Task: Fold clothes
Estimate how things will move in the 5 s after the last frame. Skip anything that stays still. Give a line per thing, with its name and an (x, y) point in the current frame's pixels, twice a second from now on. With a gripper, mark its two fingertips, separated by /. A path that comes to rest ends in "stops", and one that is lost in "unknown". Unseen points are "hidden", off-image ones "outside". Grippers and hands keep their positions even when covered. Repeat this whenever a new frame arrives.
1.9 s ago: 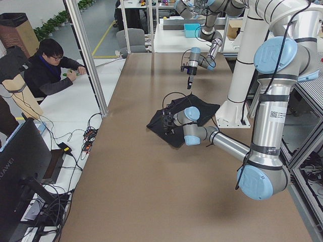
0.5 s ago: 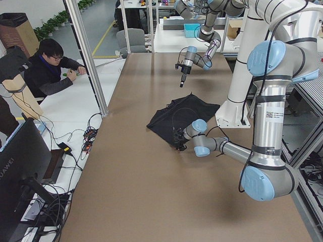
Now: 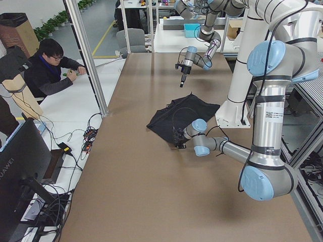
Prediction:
black garment: (182, 119) (180, 118) (177, 117) (174, 116) (170, 117) (166, 117) stops
left gripper: (176, 147)/(178, 148) (171, 143)/(172, 143) (162, 138)/(163, 139) (152, 133)/(154, 134) (140, 125)/(141, 126) (130, 120)/(131, 120) (127, 122)/(130, 123) (128, 126)/(131, 126) (132, 130)/(135, 130) stops
right gripper: (181, 87)/(182, 86) (180, 87)/(181, 86) (180, 88)/(181, 87) (180, 88)/(181, 87) (180, 89)/(181, 88) (179, 89)/(180, 88) (176, 90)/(177, 88) (172, 93)/(173, 91) (165, 100)/(167, 97) (164, 102)/(166, 100) (163, 104)/(165, 102)

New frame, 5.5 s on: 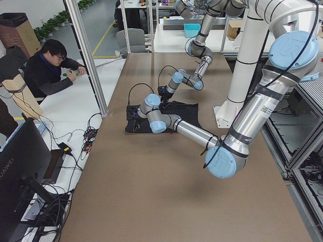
right gripper: (163, 107)/(164, 105) (161, 102)/(161, 100) (159, 97)/(158, 95) (157, 96)/(155, 94) (154, 100)/(153, 98) (153, 103)/(152, 101) (153, 104)/(152, 103) (152, 103)/(152, 101) (151, 99)/(150, 96) (153, 98)/(151, 95) (156, 99)/(154, 96)

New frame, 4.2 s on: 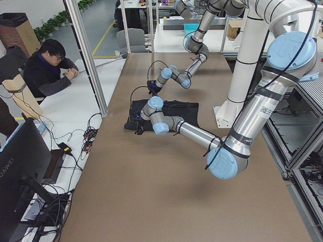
right gripper: (151, 97)/(149, 94) (154, 98)/(153, 95) (158, 99)/(156, 97) (162, 102)/(160, 100) (164, 103)/(162, 101) (164, 103)/(162, 102) (164, 100)/(163, 98) (165, 99)/(164, 96) (169, 101)/(167, 99) (172, 103)/(170, 102) (172, 104)/(171, 102)

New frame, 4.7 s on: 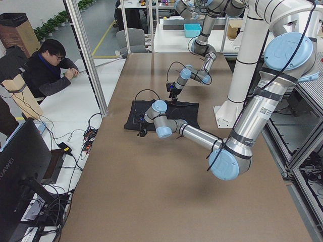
left gripper: (137, 136)/(142, 137) (138, 135)/(142, 137) (138, 135)/(142, 137) (138, 135)/(143, 137) (138, 134)/(143, 135) (138, 132)/(142, 134) (137, 131)/(142, 132) (138, 130)/(142, 131) (138, 128)/(142, 129) (137, 127)/(141, 127) (136, 127)/(140, 126)
right gripper: (173, 104)/(172, 103) (172, 104)/(170, 102) (170, 103)/(168, 101) (169, 103)/(167, 100) (171, 101)/(169, 98) (173, 99)/(171, 95) (174, 97)/(173, 94) (174, 104)/(174, 101) (175, 108)/(175, 106) (179, 104)/(179, 102) (183, 102)/(183, 100)

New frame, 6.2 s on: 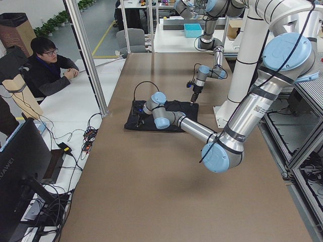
left gripper: (136, 127)/(140, 126) (135, 126)/(139, 126) (135, 126)/(139, 125) (141, 124)/(145, 123) (146, 123)/(150, 122) (170, 126)/(175, 126) (194, 129)/(199, 130) (201, 131)/(206, 133) (204, 133)/(209, 135) (202, 134)/(207, 136) (203, 132)/(204, 133)
right gripper: (191, 105)/(192, 104) (190, 108)/(190, 106) (189, 110)/(189, 108) (189, 106)/(190, 105) (189, 103)/(190, 102) (190, 101)/(191, 100) stops

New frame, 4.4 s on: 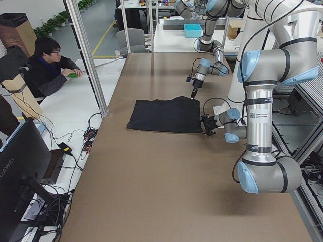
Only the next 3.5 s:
black garment: (167, 115) (167, 115) (169, 114) (172, 113) (176, 111) (179, 110) (173, 112) (171, 112)
left gripper: (202, 134)/(207, 136) (202, 133)/(204, 134) (203, 124)/(205, 125) (205, 114)/(206, 115) (207, 110)/(208, 111) (208, 107)/(210, 107) (190, 109)/(191, 109) (170, 115)/(172, 115)
right gripper: (192, 99)/(193, 98) (192, 99)/(193, 98) (193, 96)/(194, 95) (195, 92)/(196, 91) (199, 91)/(200, 90) (203, 89)/(204, 88) (191, 87)/(192, 86) (177, 91)/(178, 90)

